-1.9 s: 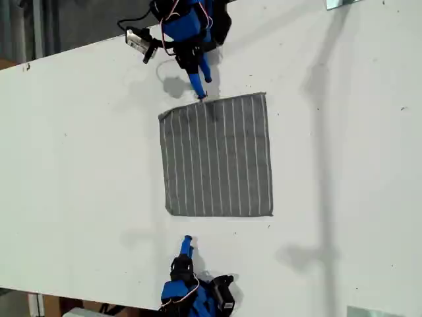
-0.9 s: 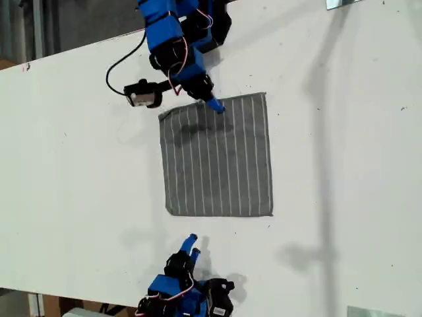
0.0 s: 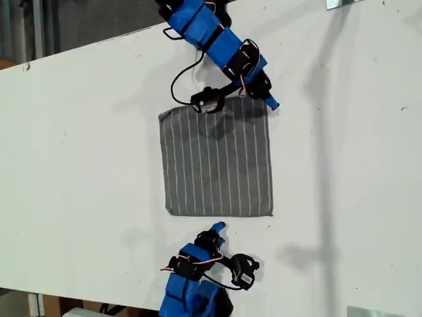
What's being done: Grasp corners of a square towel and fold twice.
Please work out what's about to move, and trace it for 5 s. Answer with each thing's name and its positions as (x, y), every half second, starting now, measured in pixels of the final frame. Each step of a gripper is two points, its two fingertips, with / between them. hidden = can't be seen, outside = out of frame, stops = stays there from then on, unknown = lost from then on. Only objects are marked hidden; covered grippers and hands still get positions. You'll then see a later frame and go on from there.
gray striped towel: (216, 157) (216, 157) (218, 156) (218, 156) (218, 156) (218, 156) (218, 156) (219, 156) (207, 158) (195, 160) (185, 158)
left gripper: (224, 223)/(223, 240) (225, 224)/(224, 241) (228, 225)/(226, 242) (238, 219)/(235, 235) (260, 195)/(256, 211) (270, 199)/(265, 214) (269, 200)/(267, 210) (266, 208)/(264, 211) (233, 212)/(232, 215) (202, 215)/(201, 219) (179, 213)/(178, 216)
right gripper: (276, 107)/(265, 96) (265, 113)/(258, 101) (263, 108)/(260, 101) (262, 105)/(260, 101) (262, 105)/(260, 101) (263, 105)/(261, 101) (263, 105)/(261, 101) (260, 103)/(258, 100) (227, 110)/(227, 106) (195, 117)/(195, 113) (169, 118)/(170, 114)

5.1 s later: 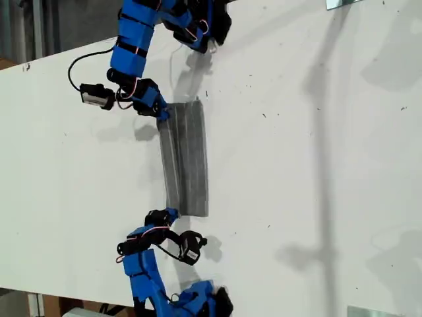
gray striped towel: (184, 158) (186, 158) (191, 155) stops
left gripper: (176, 212)/(175, 215) (179, 209)/(178, 213) (187, 208)/(186, 212) (195, 206)/(195, 211) (209, 197)/(206, 209) (221, 190)/(216, 205) (225, 184)/(220, 197) (222, 184)/(219, 193) (217, 191)/(215, 194) (209, 194)/(208, 197) (208, 194)/(207, 197)
right gripper: (166, 118)/(167, 114) (174, 113)/(175, 109) (187, 109)/(188, 104) (200, 105)/(200, 99) (202, 107)/(200, 95) (203, 108)/(201, 93) (206, 108)/(203, 93) (208, 108)/(205, 93) (209, 108)/(206, 94) (210, 109)/(207, 96) (212, 104)/(212, 97)

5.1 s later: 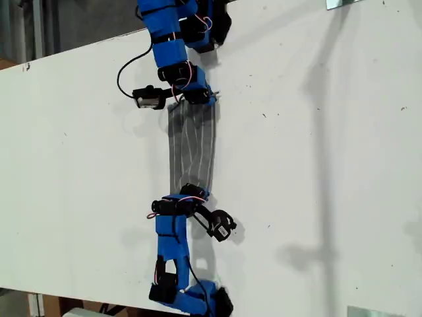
gray striped towel: (192, 151) (191, 151) (188, 152) (185, 152) (185, 152) (188, 151) (190, 152) (191, 152) (191, 152) (190, 150) (187, 141)
left gripper: (208, 194)/(207, 197) (203, 194)/(202, 198) (185, 197)/(184, 201) (170, 200)/(169, 204) (172, 202)/(171, 206) (183, 203)/(183, 206) (187, 205)/(187, 209) (187, 204)/(185, 213) (184, 199)/(180, 218) (183, 197)/(178, 223) (187, 204)/(183, 227)
right gripper: (213, 102)/(213, 98) (207, 98)/(208, 93) (188, 104)/(189, 99) (175, 107)/(176, 103) (175, 107)/(176, 102) (187, 102)/(189, 98) (196, 98)/(197, 94) (199, 102)/(198, 92) (199, 109)/(194, 90) (198, 113)/(190, 89) (190, 104)/(186, 87)

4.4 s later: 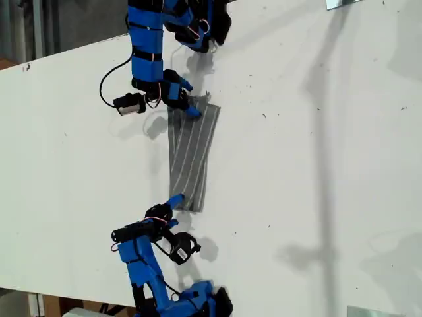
gray striped towel: (191, 152) (188, 143) (184, 135) (181, 133) (179, 148) (181, 160) (184, 165) stops
left gripper: (183, 196)/(177, 222) (187, 202)/(182, 226) (191, 209)/(188, 231) (192, 212)/(191, 234) (191, 212)/(190, 233) (192, 213)/(191, 233) (192, 213)/(191, 233) (193, 213)/(191, 233) (187, 220)/(189, 239) (185, 230)/(190, 247) (186, 234)/(193, 246)
right gripper: (200, 115)/(191, 89) (191, 106)/(187, 88) (183, 96)/(182, 86) (173, 100)/(175, 96) (165, 132)/(167, 128) (165, 159)/(165, 151) (171, 174)/(164, 154) (176, 160)/(173, 142) (195, 128)/(192, 106) (206, 103)/(208, 86) (208, 96)/(212, 80)

